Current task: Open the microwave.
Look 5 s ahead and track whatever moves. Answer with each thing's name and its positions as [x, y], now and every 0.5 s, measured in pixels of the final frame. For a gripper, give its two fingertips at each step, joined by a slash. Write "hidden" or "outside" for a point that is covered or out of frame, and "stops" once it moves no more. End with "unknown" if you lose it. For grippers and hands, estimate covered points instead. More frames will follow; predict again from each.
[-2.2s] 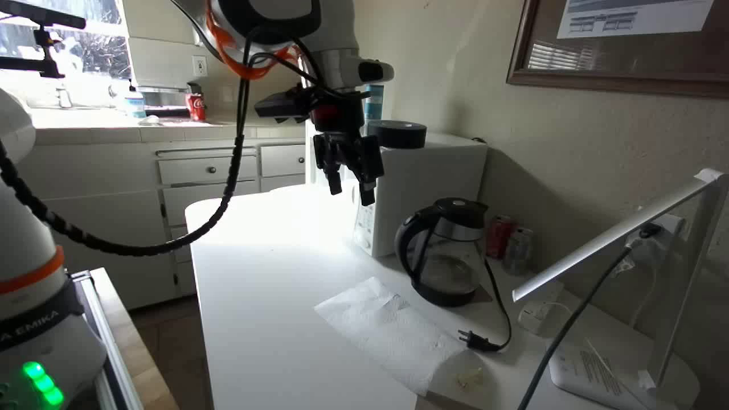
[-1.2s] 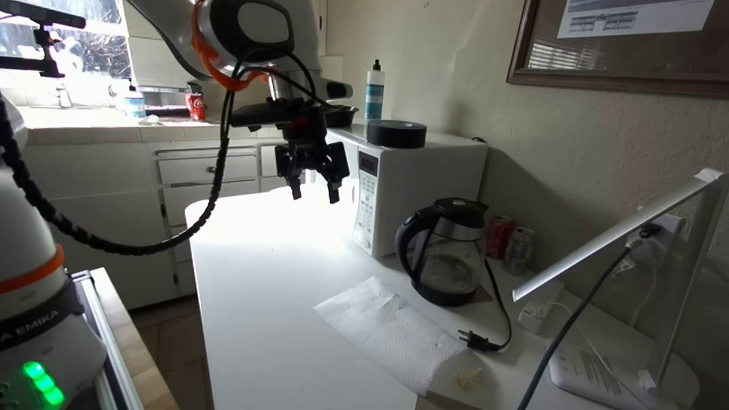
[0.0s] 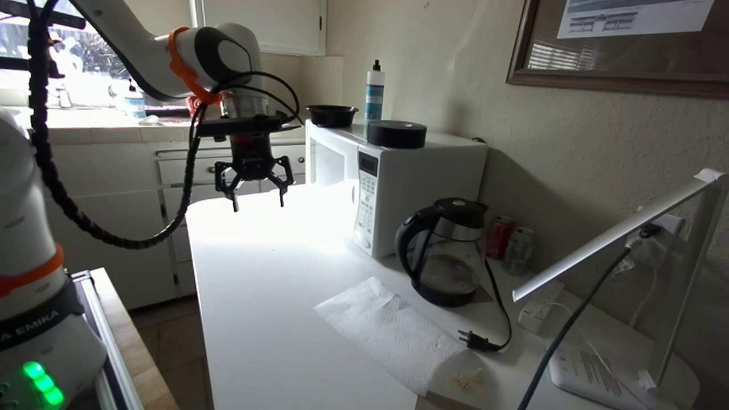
gripper: [283, 206]/[241, 211] [281, 222]/[237, 227] [279, 217]/[235, 227] [268, 229]/[226, 240] [292, 239]/[253, 247] [297, 230]/[267, 241] [302, 236]/[289, 249] [313, 235]/[309, 246] [315, 216]/[322, 228] stops

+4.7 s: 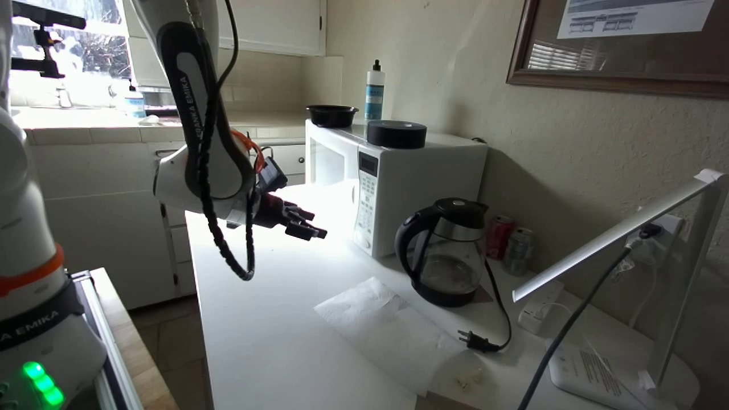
gripper: [313, 217]/[324, 232] [315, 220]/[323, 230] [321, 226]/[322, 227] [330, 234]/[330, 234] [338, 241]/[338, 241] [340, 235]/[340, 235] [351, 241]/[351, 241] [357, 237]/[357, 237] [358, 243]/[358, 243] [363, 247]/[363, 248] [364, 247]/[364, 247]

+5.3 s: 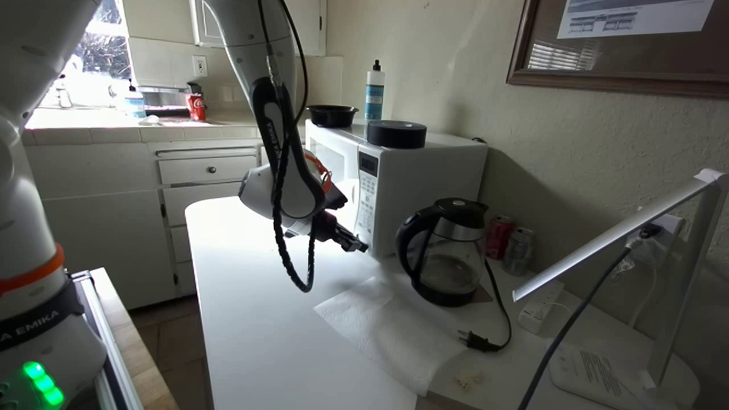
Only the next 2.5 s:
white microwave door: [331, 178] [330, 178] [327, 179] [324, 180] [320, 182] [316, 183]
gripper: [364, 247]/[364, 247] [365, 244]/[365, 244] [360, 238]/[360, 238] [341, 240]/[341, 240] [330, 231]/[330, 231] [355, 176]/[355, 176]

